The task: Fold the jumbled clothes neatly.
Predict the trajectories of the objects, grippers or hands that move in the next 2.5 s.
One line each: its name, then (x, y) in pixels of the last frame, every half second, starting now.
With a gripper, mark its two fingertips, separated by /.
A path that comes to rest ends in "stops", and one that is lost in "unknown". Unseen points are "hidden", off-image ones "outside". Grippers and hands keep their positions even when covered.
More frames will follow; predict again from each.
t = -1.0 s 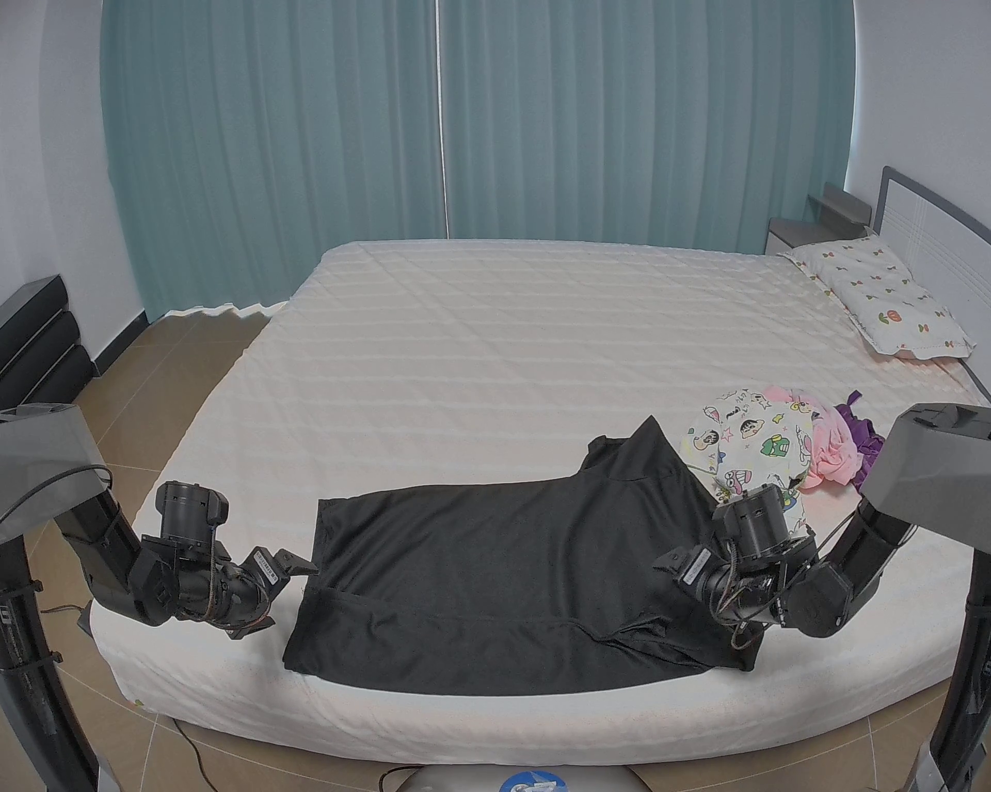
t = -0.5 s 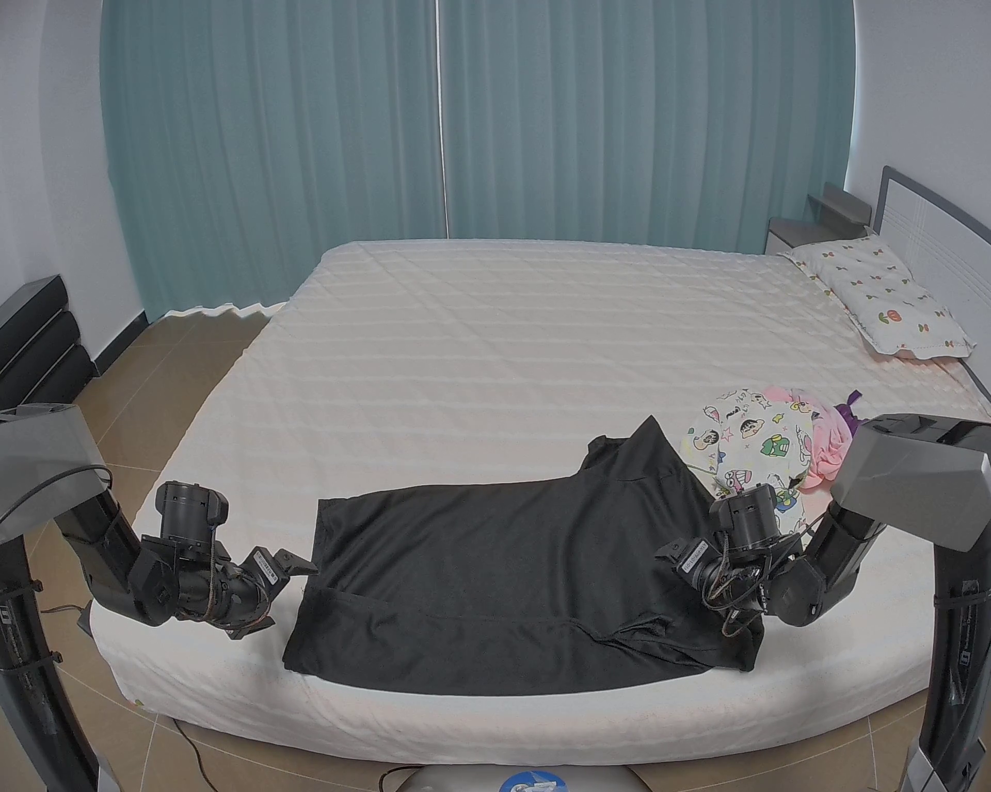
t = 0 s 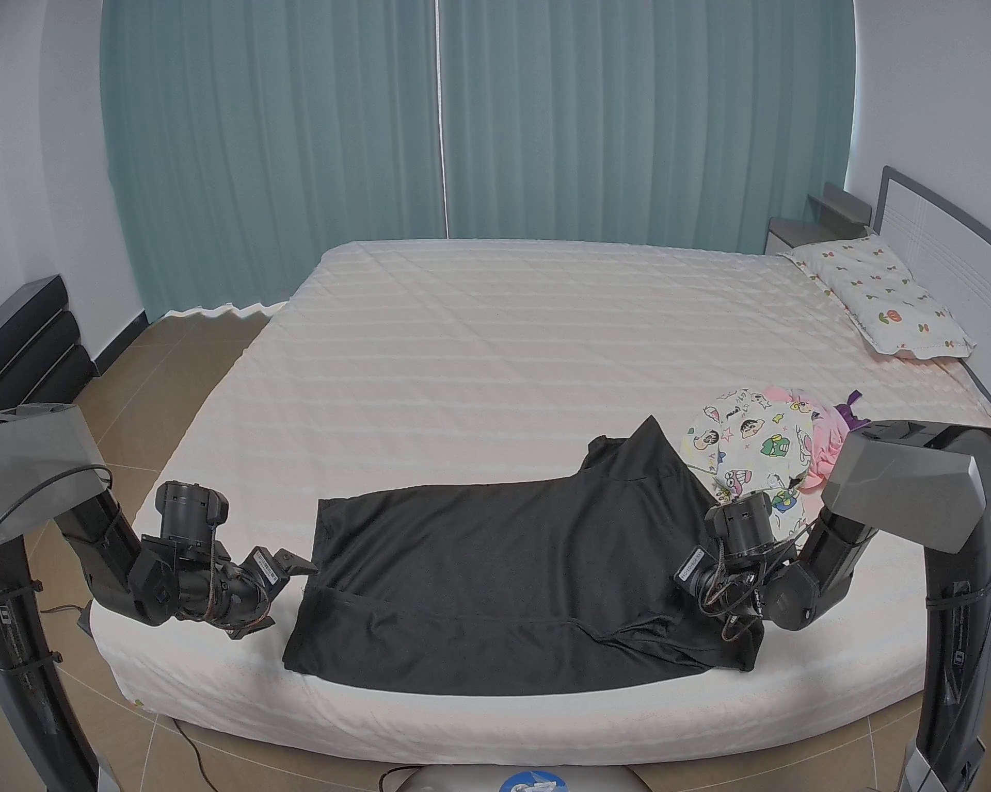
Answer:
robot's right gripper: (683, 579)/(685, 582) (704, 542)/(706, 545) (682, 546)/(705, 568) (647, 540)/(694, 578) (657, 558)/(681, 574) (680, 561)/(683, 563)

